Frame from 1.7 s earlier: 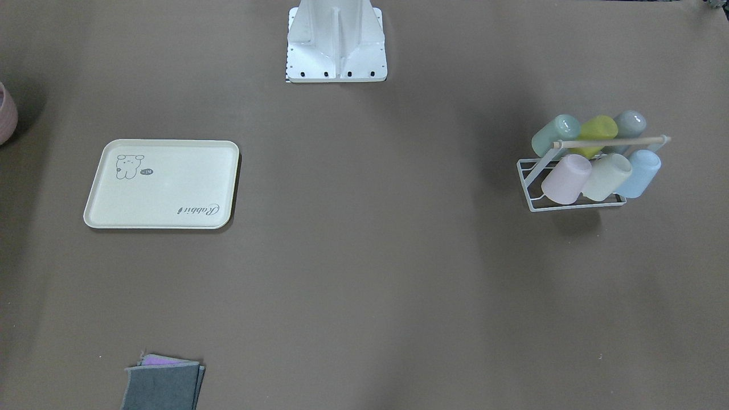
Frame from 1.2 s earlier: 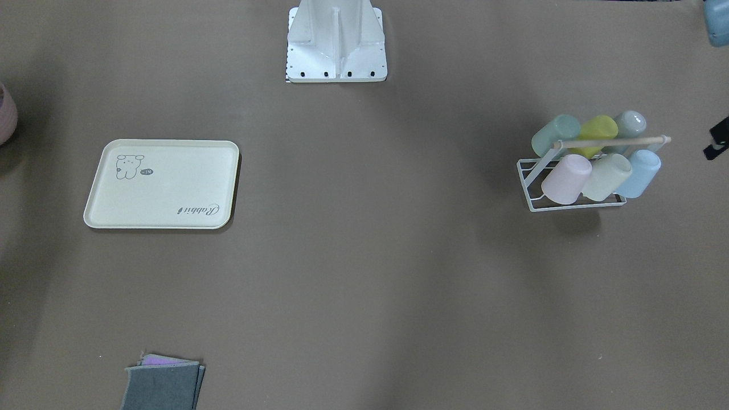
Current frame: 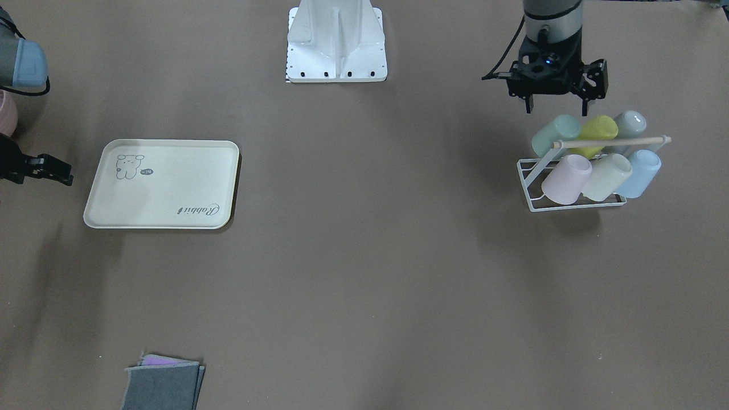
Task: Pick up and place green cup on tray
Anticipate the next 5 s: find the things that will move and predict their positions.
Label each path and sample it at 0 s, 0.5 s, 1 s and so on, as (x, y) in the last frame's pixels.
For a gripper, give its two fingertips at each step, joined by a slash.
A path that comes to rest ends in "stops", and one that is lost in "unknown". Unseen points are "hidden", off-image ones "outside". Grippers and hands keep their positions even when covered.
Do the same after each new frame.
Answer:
robot's left gripper: (584, 113)/(533, 111) (554, 98)/(522, 93) (528, 83)/(518, 76) (508, 91)/(517, 76) (507, 108)/(522, 92) (512, 126)/(531, 108) (519, 128)/(539, 109) (531, 135)/(553, 116) (538, 145)/(560, 126) (538, 148)/(561, 129) (545, 148)/(567, 129)
robot's right gripper: (69, 179)/(25, 176) (85, 183)/(43, 180) (104, 183)/(67, 181) (112, 182)/(81, 181) (108, 181)/(87, 181) (106, 180)/(86, 179) (105, 179)/(90, 178) (102, 178)/(90, 178) stops

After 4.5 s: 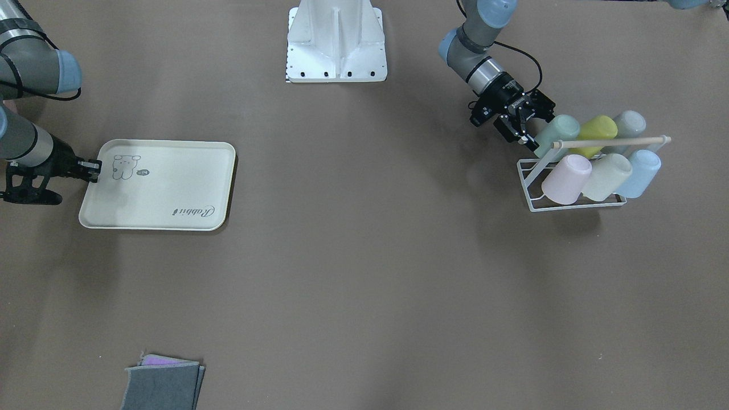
white rabbit tray: (158, 184) (160, 184) (162, 183) (162, 175) (173, 170) (217, 174) (263, 175) (313, 167) (346, 162) (358, 162) (370, 161)
green cup: (556, 136) (556, 134) (556, 133) (556, 133) (556, 133) (556, 133) (556, 133) (557, 130) (560, 125) (565, 117) (571, 109)
robot's left gripper: (538, 148)/(561, 129) (545, 148)/(567, 129) (546, 152)/(568, 132) (549, 155)/(570, 135) (548, 157)/(568, 139) (548, 158)/(567, 140) (550, 156)/(566, 141) (550, 154)/(565, 140) (550, 148)/(566, 134) (554, 141)/(571, 126) (561, 132)/(579, 117)
robot's right gripper: (96, 178)/(94, 178) (97, 177)/(95, 177) (95, 171)/(93, 171) (93, 163)/(91, 163) (96, 159)/(95, 159) (124, 167)/(122, 167) (188, 174)/(186, 175) (250, 168)/(247, 169) (279, 159)/(277, 159) (296, 158)/(294, 158) (304, 160)/(302, 160)

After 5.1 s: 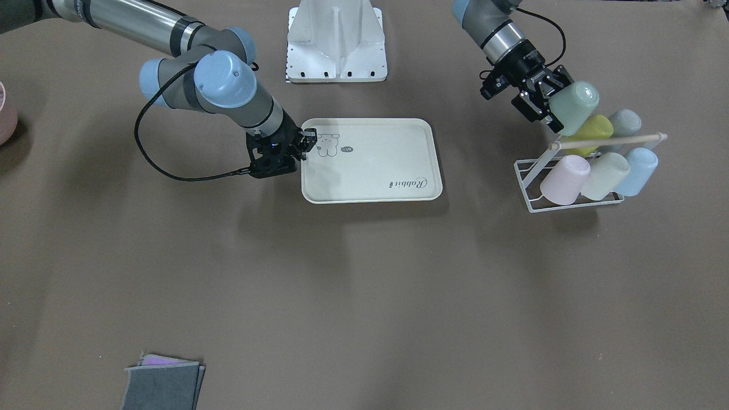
green cup: (572, 108) (555, 116) (538, 125) (520, 133) (489, 144) (459, 155) (444, 164) (429, 172) (413, 171) (400, 168) (386, 165)
robot's left gripper: (562, 130)/(580, 115) (551, 127)/(568, 113) (521, 137)/(533, 125) (509, 154)/(513, 144) (485, 162)/(481, 154) (453, 172)/(442, 166) (437, 179)/(418, 172) (431, 190)/(408, 179) (412, 187)/(387, 174) (394, 189)/(370, 174) (384, 185)/(360, 168)
robot's right gripper: (304, 160)/(302, 160) (304, 162)/(302, 162) (309, 164)/(289, 166) (272, 173)/(234, 179) (208, 191)/(166, 199) (108, 184)/(61, 194) (35, 163)/outside outside outside outside outside

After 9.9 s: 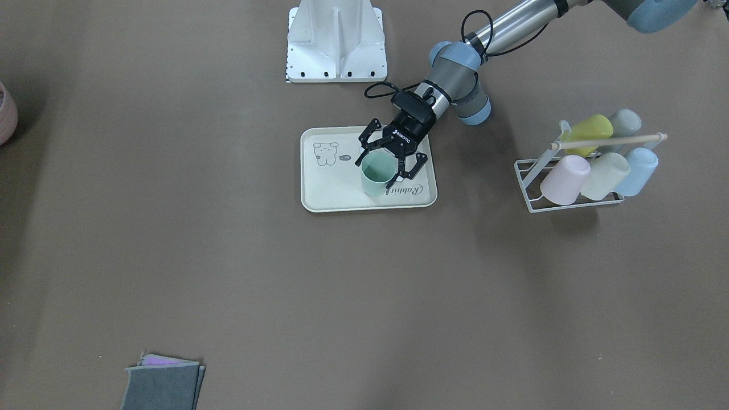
robot's left gripper: (385, 188)/(356, 167) (384, 184)/(353, 160) (380, 181)/(348, 155) (386, 180)/(350, 153) (437, 215)/(395, 189) (548, 244)/(498, 226) (688, 270)/(633, 261) outside/(723, 268) outside outside outside

